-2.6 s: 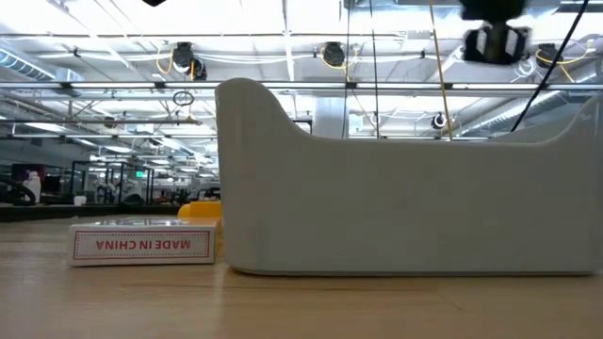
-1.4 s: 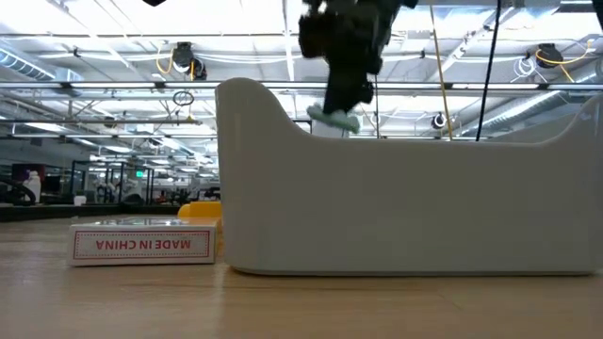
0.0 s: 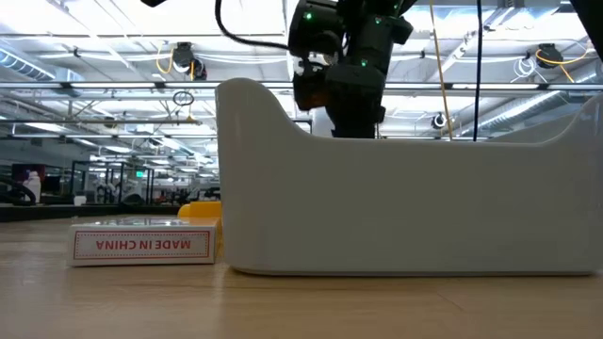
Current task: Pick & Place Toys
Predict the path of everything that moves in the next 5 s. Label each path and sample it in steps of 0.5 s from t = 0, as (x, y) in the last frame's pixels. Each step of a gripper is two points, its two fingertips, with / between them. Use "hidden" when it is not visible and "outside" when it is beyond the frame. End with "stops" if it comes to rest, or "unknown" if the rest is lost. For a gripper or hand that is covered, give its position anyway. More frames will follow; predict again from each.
red and white playing card box: (145, 240) (145, 240) (145, 240) (136, 239) (120, 238) (57, 231) stops
robot's left gripper: outside outside (171, 76)/(161, 30) (158, 199)/(147, 193) (133, 226)/(118, 229) (74, 183)/(60, 192) (73, 124)/(89, 113) (40, 116)/(93, 105) (23, 113)/(91, 100) (20, 127)/(109, 112) (15, 170)/(108, 170)
robot's right gripper: (338, 176)/(342, 183) (290, 50)/(300, 72) outside/(309, 8) outside/(315, 3) outside/(315, 3) outside/(318, 6) outside/(325, 10) outside/(354, 9) outside outside/(418, 7) (432, 1)/(428, 29)

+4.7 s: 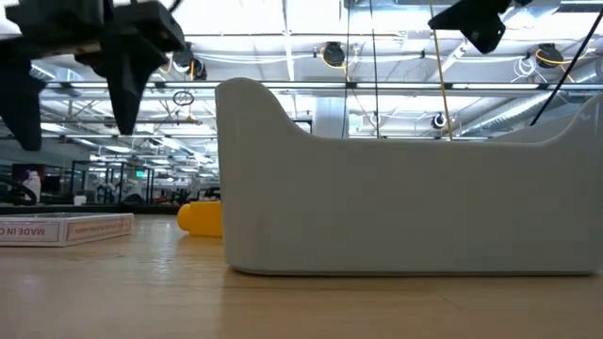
red and white playing card box: (54, 230) (54, 230) (54, 230) (54, 230) (54, 230) (54, 230) (54, 230) (54, 230) (54, 230) (53, 230) (127, 144)
robot's left gripper: (28, 148)/(121, 136) (16, 176)/(110, 176) (25, 183)/(120, 179) (7, 204)/(110, 209) outside/(99, 223) outside/(102, 226) outside/(88, 228) outside/(89, 228) outside/(86, 248) outside/(79, 247) (56, 186)/(124, 180)

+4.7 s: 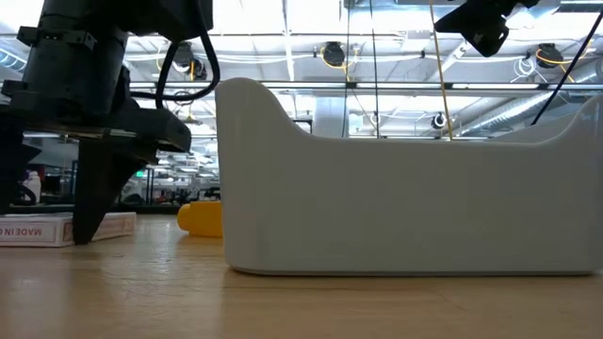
red and white playing card box: (52, 230) (177, 87) (251, 3) hidden hidden (284, 2) (281, 6) (278, 13) (278, 13) (275, 5) (296, 29)
robot's left gripper: outside/(82, 241) (139, 135)/(192, 110) outside outside outside (265, 14)/outside (253, 24)/outside (247, 33)/(260, 0) (244, 36)/(256, 2) (232, 27)/outside outside
robot's right gripper: outside/(432, 28) outside outside outside outside outside outside/(315, 3) outside/(303, 16) (303, 6)/(304, 18) (305, 2)/(305, 14) outside

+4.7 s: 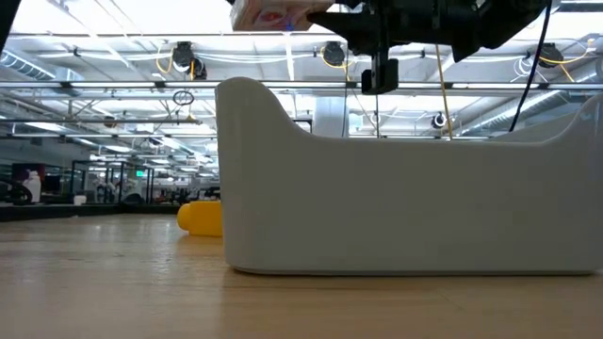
red and white playing card box: (274, 6) (306, 41) (338, 76) (349, 98) (353, 116) (355, 123) hidden hidden hidden hidden hidden
robot's left gripper: (230, 8)/outside outside outside outside outside outside outside outside (199, 68)/(211, 33) (155, 156)/(145, 134) (139, 153)/(133, 135)
robot's right gripper: outside/(306, 12) outside (359, 46)/(361, 62) (365, 57)/(367, 73) (350, 74)/(352, 91) (360, 89)/(363, 110) (348, 62)/(353, 112) outside/(318, 22) outside outside outside

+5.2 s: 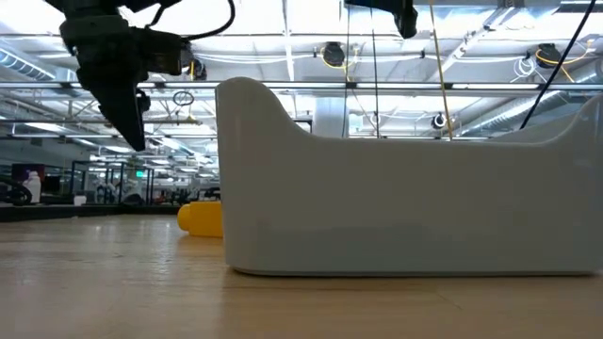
yellow toy block: (208, 218) (208, 218) (208, 218) (208, 218) (208, 218) (209, 218) (211, 218) (215, 218) (215, 217) (196, 192) (173, 155)
robot's left gripper: (145, 149)/(141, 137) (184, 150)/(170, 143) (215, 166)/(199, 159) (212, 194)/(193, 190) (209, 204)/(188, 201) (214, 211)/(193, 210) (210, 222)/(189, 222) (212, 221)/(193, 220) (207, 221)/(199, 220) (187, 211)/(178, 206) (177, 119)/(171, 106)

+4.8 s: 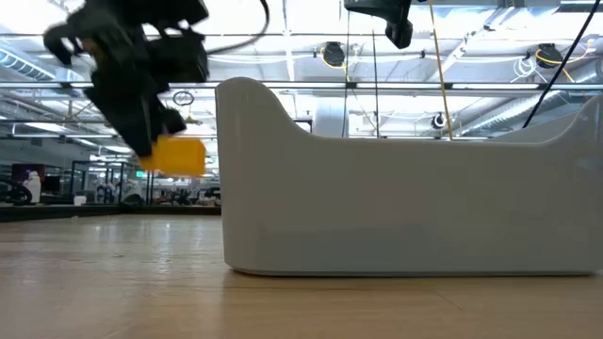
yellow toy block: (173, 155) hidden hidden hidden hidden hidden hidden hidden hidden hidden (334, 29)
robot's left gripper: (162, 169)/(152, 161) (241, 37)/(239, 19) outside outside outside outside outside outside outside outside outside
robot's right gripper: outside/(343, 6) outside outside outside outside outside outside outside outside outside (322, 39)/(322, 55)

